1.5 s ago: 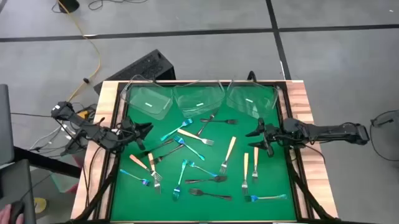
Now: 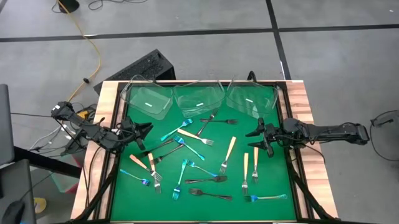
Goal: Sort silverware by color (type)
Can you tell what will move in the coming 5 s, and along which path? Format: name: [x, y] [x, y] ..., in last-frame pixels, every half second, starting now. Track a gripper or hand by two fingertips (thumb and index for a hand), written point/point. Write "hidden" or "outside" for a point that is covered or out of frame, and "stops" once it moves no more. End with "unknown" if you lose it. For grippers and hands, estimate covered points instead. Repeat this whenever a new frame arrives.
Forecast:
robot's left gripper: [152, 124]/[153, 126] [152, 124]/[153, 126] [152, 124]/[153, 126] [152, 124]/[153, 126] [151, 123]/[153, 125] [152, 124]/[153, 126] [152, 124]/[153, 126] [152, 123]/[153, 125] [145, 114]/[145, 116] [138, 108]/[139, 109] [138, 107]/[139, 109]
robot's right gripper: [247, 145]/[245, 137] [247, 145]/[245, 137] [247, 145]/[245, 137] [247, 145]/[245, 137] [247, 145]/[245, 137] [247, 145]/[245, 137] [246, 142]/[245, 134] [248, 126]/[247, 121] [255, 106]/[257, 102] [250, 111]/[254, 105] [231, 131]/[233, 122]

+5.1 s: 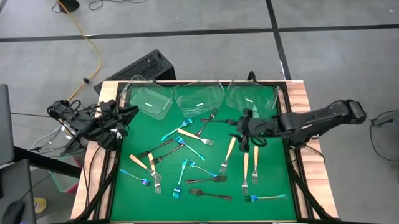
wooden-handled fork: [228, 155] [228, 155] [228, 155] [228, 155] [236, 135] [244, 115] [251, 98] [252, 97] [250, 102] [248, 106] [248, 106]
robot's right gripper: [228, 136]/[229, 126] [228, 150]/[225, 141] [232, 157]/[227, 150] [233, 158]/[230, 155] [231, 156]/[230, 154] [228, 130]/[228, 128] [247, 95]/[248, 94] [251, 97]/[252, 95] [249, 105]/[250, 103] [248, 107]/[249, 105] [248, 108]/[250, 104]

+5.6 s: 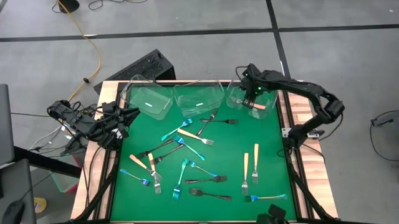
black metal fork: [219, 121] [219, 121] [219, 121] [219, 121] [219, 121] [219, 121] [219, 121] [219, 121] [220, 129] [219, 135] [219, 136]
robot's right gripper: [246, 98]/[248, 92] [227, 108]/[229, 102] [217, 126]/[218, 120] [221, 128]/[221, 122] [220, 124]/[221, 118] [219, 123]/[220, 117] [220, 120]/[221, 114] [220, 120]/[221, 114] [221, 132]/[220, 126] [217, 136]/[219, 131] [218, 140]/[220, 135]

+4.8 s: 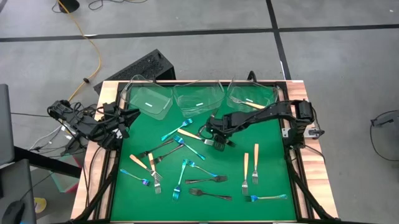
black metal fork: [219, 136] [219, 136] [219, 135] [224, 135] [225, 132] [206, 105] [204, 89] [206, 99] [204, 93] [202, 87] [201, 88]
hand on the right: outside outside outside outside outside outside [225, 223]/[223, 219] [226, 223]/[225, 220] [225, 223]/[223, 216] [223, 222]/[220, 212] [221, 221]/[217, 209]
robot's right gripper: [217, 140]/[219, 134] [219, 139]/[221, 135] [221, 136]/[221, 135] [227, 136]/[227, 136] [223, 132]/[223, 132] [204, 104]/[204, 103] [202, 91]/[202, 90] [205, 99]/[205, 98] [205, 96]/[204, 95] [202, 90]/[202, 89] [201, 90]/[201, 90]

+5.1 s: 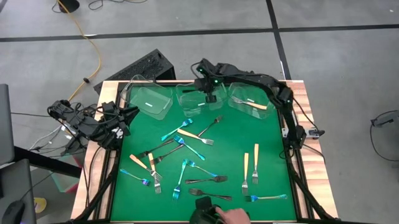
black metal fork: [201, 90] [201, 96] [203, 99] [203, 101] stops
robot's right gripper: [201, 91]/[201, 90] [202, 98]/[202, 97] [204, 101]/[204, 100] [204, 103]/[204, 103] [204, 104]/[203, 101] [201, 96]/[200, 91] [187, 116]/[188, 110] [182, 136]/[183, 130] [190, 141]/[192, 136] [191, 144]/[193, 139] [186, 147]/[188, 142]

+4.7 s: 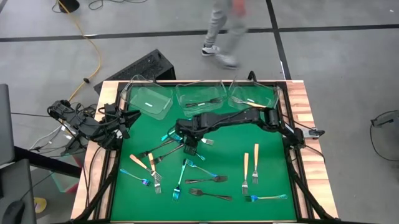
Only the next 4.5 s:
iridescent blue fork: [188, 147] [188, 147] [188, 147] [188, 147] [188, 147] [190, 146] [182, 142] [174, 124] [166, 103] [158, 82]
robot's right gripper: [188, 144]/[190, 139] [187, 147]/[188, 142] [184, 146]/[186, 141] [184, 146]/[186, 141] [185, 149]/[187, 144] [186, 147]/[187, 145] [186, 144]/[187, 144] [175, 130]/[176, 129] [155, 97]/[155, 97] [151, 78]/[151, 78]

